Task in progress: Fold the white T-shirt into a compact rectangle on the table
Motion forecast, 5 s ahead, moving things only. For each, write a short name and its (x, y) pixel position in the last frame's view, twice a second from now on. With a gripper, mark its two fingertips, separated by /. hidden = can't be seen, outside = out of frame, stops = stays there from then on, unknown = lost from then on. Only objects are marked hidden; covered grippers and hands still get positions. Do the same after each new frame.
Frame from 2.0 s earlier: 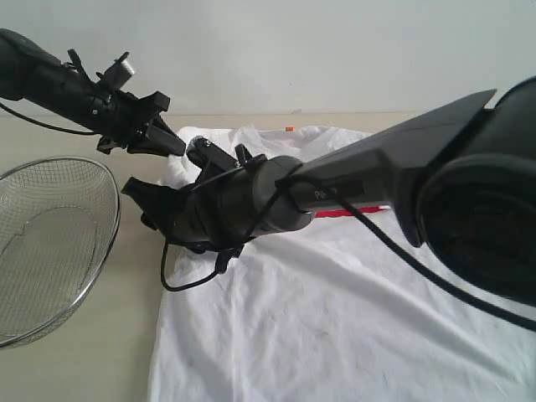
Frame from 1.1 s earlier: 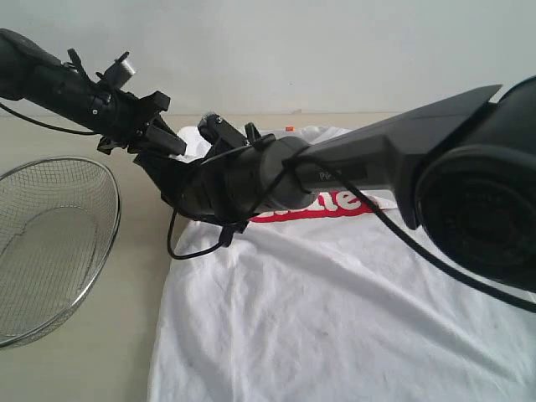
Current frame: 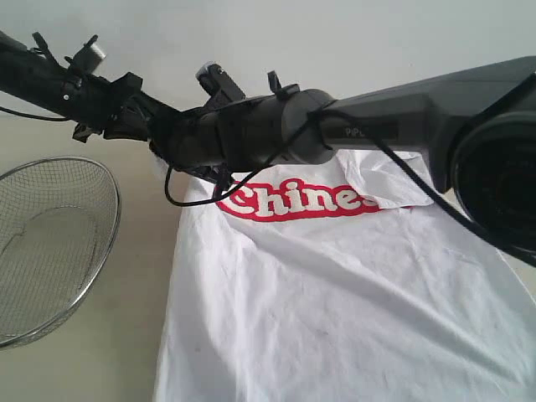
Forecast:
wire mesh basket: (49, 245) (49, 245) (49, 245) (49, 245) (43, 243) (37, 240) (35, 237) (36, 235) (37, 225) (38, 221) (39, 219)
robot's left gripper: (161, 137)/(163, 136) (154, 143)/(171, 129) (124, 158)/(149, 140) (143, 160)/(164, 137) (152, 153)/(165, 123) (130, 170)/(148, 142) (122, 170)/(142, 143) (134, 174)/(155, 147) (140, 177)/(160, 149) (140, 157)/(155, 124) (130, 166)/(146, 145)

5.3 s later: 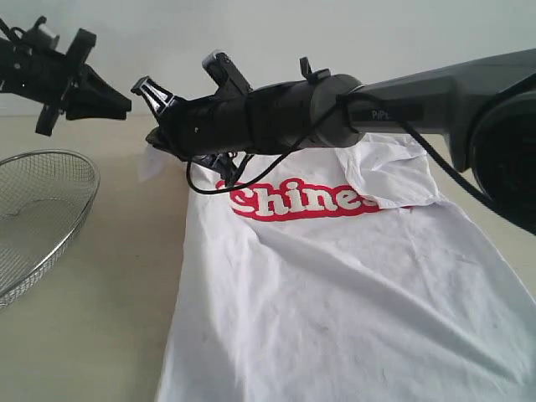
robot's left gripper: (128, 111)/(132, 104) (91, 18)/(93, 15) (25, 40)/(27, 37) outside outside stops
robot's right gripper: (150, 137)/(151, 138) (83, 137)/(119, 175) (190, 233)/(222, 207) (160, 195)/(162, 157) (133, 214)/(125, 177) (137, 207)/(129, 171) (139, 210)/(132, 181) (130, 198)/(130, 198) (137, 176)/(137, 176) (131, 157)/(132, 157) (158, 155)/(159, 154)

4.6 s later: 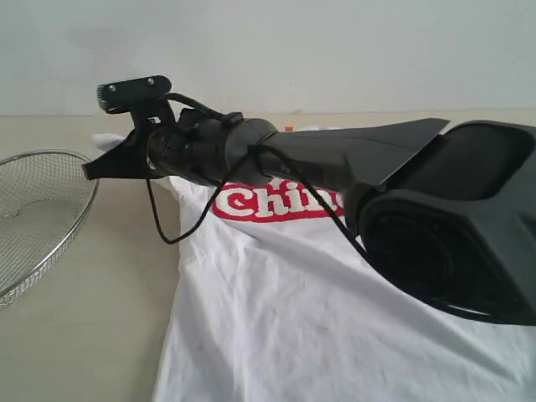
robot's right gripper: (137, 154)/(138, 154) (165, 157)/(166, 157) (198, 163)/(199, 163) (228, 177)/(229, 177) (212, 181)/(230, 183) (184, 155)/(236, 154) (252, 150)/(256, 149) (261, 185)/(261, 185) (227, 140)/(228, 140) (243, 159)/(244, 159) (238, 129)/(239, 129)

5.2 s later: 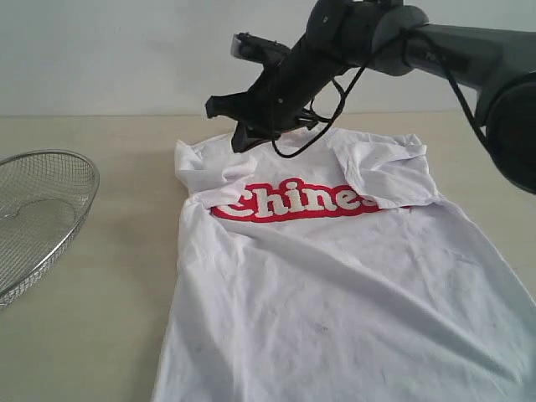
robot's left gripper: outside outside outside outside/(1, 189) (6, 193)/(9, 192) (74, 134)/(77, 132) (146, 118)/(147, 118) (197, 134)/(213, 141) (197, 149)/(213, 157) (200, 159)/(214, 167) (210, 157)/(212, 157)
robot's right gripper: (232, 149)/(232, 149) (208, 206)/(208, 206) (195, 245)/(195, 245) (156, 265)/(157, 265) (219, 207)/(219, 207) (242, 177)/(242, 177) (245, 184)/(246, 184) (255, 190)/(256, 190) stops

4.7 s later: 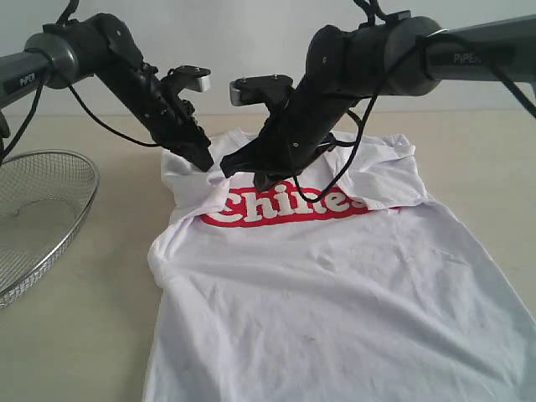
robot's left gripper: (203, 163)/(211, 167) (216, 151)/(217, 151) (216, 144)/(218, 145) (205, 150)/(223, 159) (204, 155)/(218, 163) (205, 148)/(224, 157) (207, 165)/(220, 172) (212, 164)/(214, 164) (199, 144)/(201, 145) (195, 145)/(213, 151) (196, 148)/(214, 154)
robot's right gripper: (257, 188)/(257, 188) (256, 186)/(256, 186) (256, 185)/(256, 184) (257, 196)/(257, 196) (256, 196)/(257, 196) (256, 196)/(256, 195) (255, 196)/(255, 195) (254, 194)/(255, 194) (254, 194)/(255, 193) (213, 163)/(245, 161) (200, 179)/(232, 183)

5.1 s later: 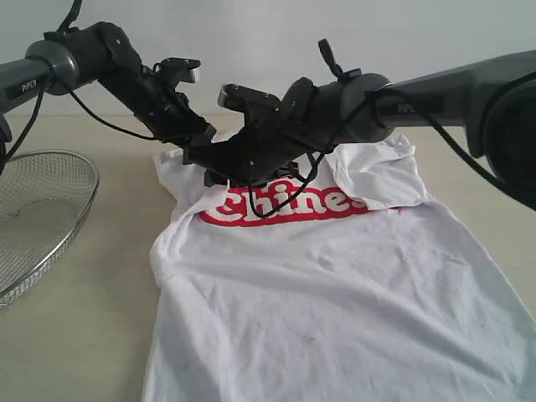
robot's left gripper: (196, 149)/(214, 154) (195, 149)/(213, 154) (193, 149)/(212, 154) (181, 148)/(200, 153) (153, 62)/(160, 60) (64, 134)/(68, 133) (26, 229)/(29, 230) outside outside stops
robot's right gripper: (205, 179)/(227, 182) (216, 181)/(216, 181) (229, 187)/(230, 187) (239, 178)/(242, 178) (234, 188)/(259, 193) (265, 195)/(292, 199) (243, 172)/(269, 184) (220, 169)/(242, 180) (216, 175)/(238, 187) (219, 181)/(240, 192) (217, 176)/(239, 187)

